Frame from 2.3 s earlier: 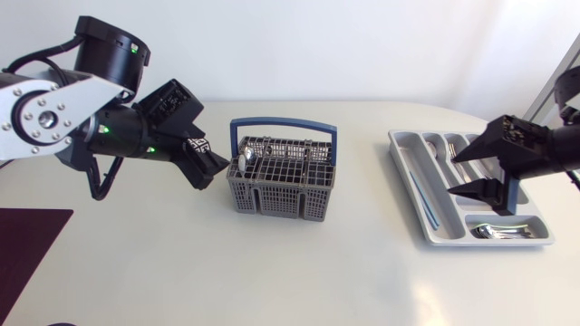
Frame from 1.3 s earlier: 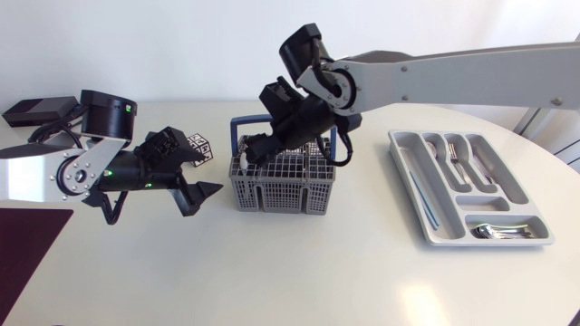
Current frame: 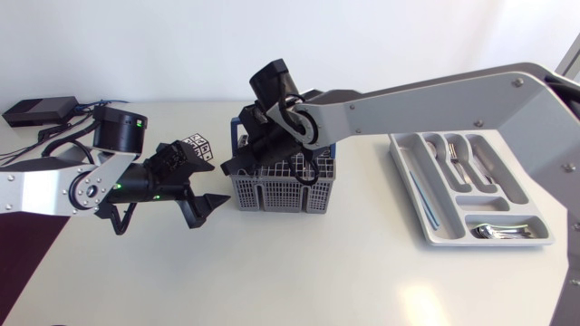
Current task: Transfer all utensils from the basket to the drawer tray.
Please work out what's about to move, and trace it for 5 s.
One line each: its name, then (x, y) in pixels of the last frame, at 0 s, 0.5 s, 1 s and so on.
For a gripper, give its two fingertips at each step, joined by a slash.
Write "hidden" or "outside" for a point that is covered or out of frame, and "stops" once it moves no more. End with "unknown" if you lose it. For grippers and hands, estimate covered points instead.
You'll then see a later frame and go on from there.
white plastic spoon: (246, 177) (246, 179) (245, 158) (317, 142) (422, 166) (507, 192) (522, 215) (512, 231) stops
robot's left gripper: (215, 166)/(231, 199) (218, 169)/(234, 202) (217, 167)/(233, 200) (225, 166)/(242, 196) (242, 150)/(262, 170) (250, 161)/(269, 171) (251, 163)/(270, 171) (251, 161)/(270, 169) (248, 160)/(268, 166) (237, 155)/(257, 161) (247, 163)/(265, 168)
robot's right gripper: (240, 166)/(242, 165) (241, 167)/(241, 167) (236, 139)/(236, 139) (283, 108)/(283, 108) (425, 166)/(425, 166) (502, 187)/(502, 187) (519, 213)/(519, 213) (503, 228)/(526, 206) (454, 196)/(484, 163) (356, 195)/(381, 163) (322, 199)/(345, 168)

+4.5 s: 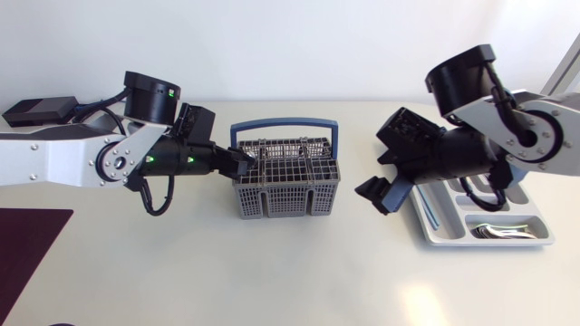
metal spoon: (253, 170) (253, 170) (253, 170) (253, 170) (253, 170) (251, 168) (249, 162) (247, 155) (246, 148) (245, 144) (245, 143)
robot's left gripper: (237, 155)/(257, 161) (247, 163)/(265, 168) (252, 157)/(265, 160) (256, 158)/(261, 159) (260, 154)/(262, 154) (258, 153)/(260, 153) (253, 142)/(254, 142) (249, 126)/(251, 126) (246, 112)/(248, 112) stops
robot's right gripper: (356, 195)/(381, 163) (322, 199)/(345, 168) (320, 199)/(343, 168) (316, 198)/(339, 167) (313, 200)/(336, 169) (310, 204)/(331, 172) (306, 210)/(327, 177) (303, 214)/(324, 181) (301, 210)/(322, 177) (275, 186)/(299, 154) (260, 168)/(267, 160)

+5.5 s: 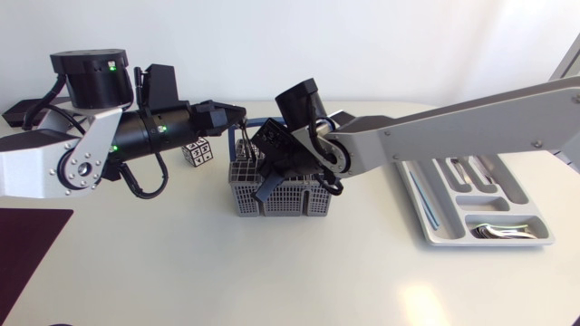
metal spoon: (246, 142) (247, 142) (244, 144) (242, 144) (240, 143) (258, 144) (284, 148) (362, 139) (477, 174) (489, 202) (501, 231)
robot's left gripper: (246, 109)/(247, 109) (244, 107)/(245, 106) (242, 113)/(243, 112) (237, 109)/(238, 109) (235, 110)/(238, 107) (209, 61)/(221, 47) (185, 60)/(197, 45) (195, 96)/(213, 92) (212, 125)/(232, 127) (216, 133)/(240, 139) (217, 135)/(242, 143)
robot's right gripper: (259, 171)/(261, 169) (251, 165)/(272, 139) (234, 162)/(255, 136) (237, 147)/(241, 142) (239, 145)/(239, 145) (244, 160)/(245, 160) (279, 157)/(279, 156) (350, 149)/(351, 149) (463, 185)/(463, 184) (501, 222)/(501, 221) (505, 238)/(510, 222)

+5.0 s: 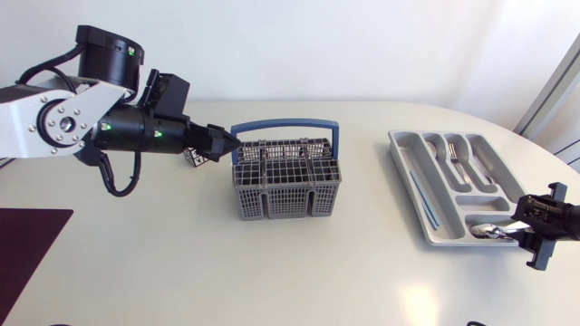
grey cutlery basket with blue handle: (286, 173) (286, 173) (286, 173) (279, 171) stops
robot's left gripper: (217, 135)/(242, 143) (208, 136)/(233, 145) (200, 163)/(223, 174) (210, 179)/(231, 191) (209, 178)/(230, 191) (217, 181)/(238, 195) (189, 159)/(209, 169) (215, 177)/(227, 184) (215, 177)/(227, 184) (135, 134)/(168, 145) (92, 126)/(137, 139)
robot's right gripper: (505, 238)/(510, 222) (492, 203)/(512, 168) (376, 187)/(398, 161) (333, 184)/(356, 159) (325, 186)/(348, 161) (329, 182)/(352, 157) (331, 181)/(354, 157) (330, 182)/(353, 157) (331, 181)/(355, 156) (387, 156)/(421, 132) (438, 142)/(485, 125)

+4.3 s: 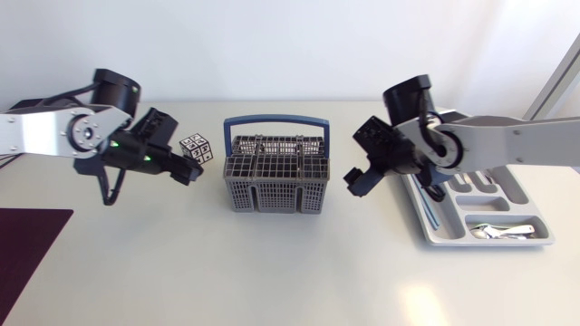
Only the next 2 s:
robot's left gripper: (184, 162)/(205, 171) (104, 129)/(145, 139) (97, 136)/(143, 152) (70, 157)/(124, 170) (72, 193)/(124, 198)
robot's right gripper: (349, 179)/(376, 154) (424, 146)/(467, 126) (452, 153)/(506, 137) (463, 173)/(522, 162) (461, 194)/(515, 191)

